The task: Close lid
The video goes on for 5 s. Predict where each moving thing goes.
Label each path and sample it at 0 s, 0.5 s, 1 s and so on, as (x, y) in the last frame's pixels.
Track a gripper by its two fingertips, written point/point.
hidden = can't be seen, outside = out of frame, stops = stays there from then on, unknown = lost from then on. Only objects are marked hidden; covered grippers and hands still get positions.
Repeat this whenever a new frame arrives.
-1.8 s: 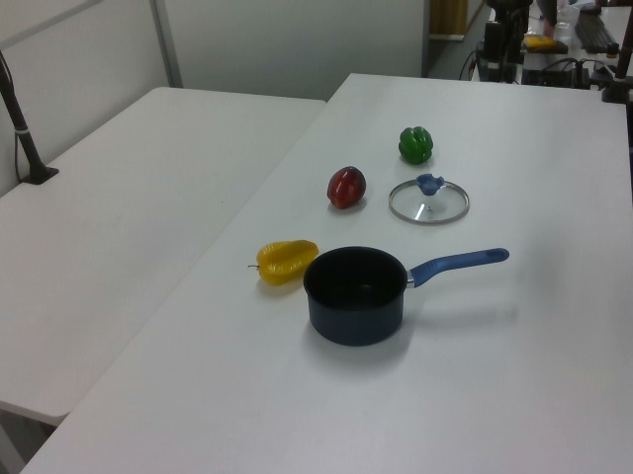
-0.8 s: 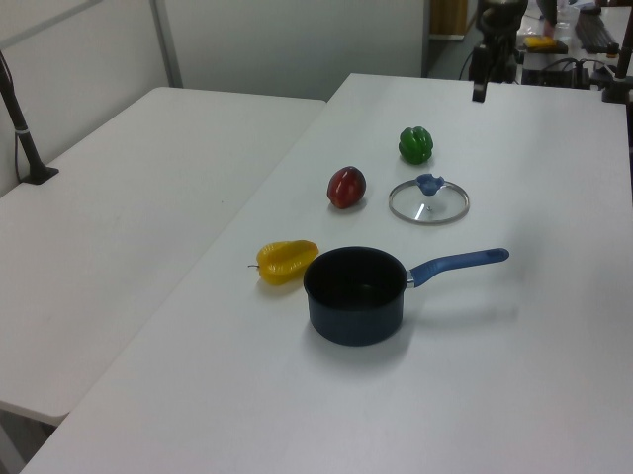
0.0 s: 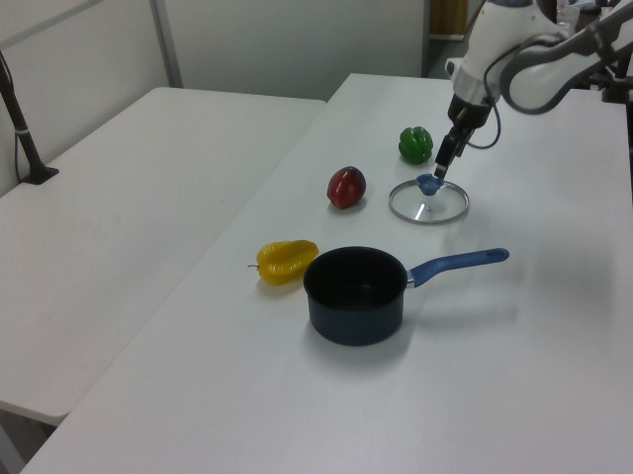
glass lid with blue knob: (429, 199) (429, 199) (430, 199) (430, 199) (430, 199) (430, 199) (429, 198) (426, 192) (404, 187) (377, 206) (364, 246)
gripper: (455, 155)/(440, 175) (442, 171)/(426, 190) (440, 176)/(425, 192) (434, 173)/(420, 187) (436, 175)/(421, 190) (439, 179)/(425, 194) (437, 179)/(424, 193) (433, 173)/(422, 185) (412, 163)/(400, 175) (380, 175)/(369, 189) (365, 221)/(358, 241)

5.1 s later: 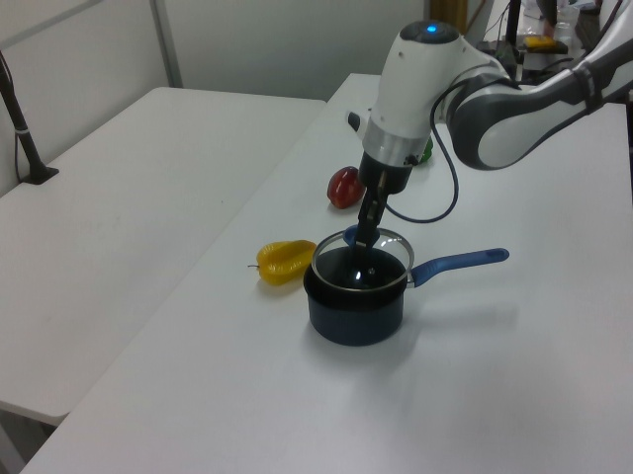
glass lid with blue knob: (363, 258) (358, 264) (358, 272) (350, 272) (351, 276) (351, 276) (351, 275) (358, 275) stops
gripper: (364, 230)/(358, 251) (360, 234)/(353, 254) (360, 243)/(353, 264) (352, 245)/(345, 265) (352, 248)/(345, 269) (353, 249)/(346, 269) (355, 248)/(347, 269) (362, 247)/(353, 268) (365, 246)/(355, 270) (368, 224)/(352, 255) (413, 131)/(400, 155)

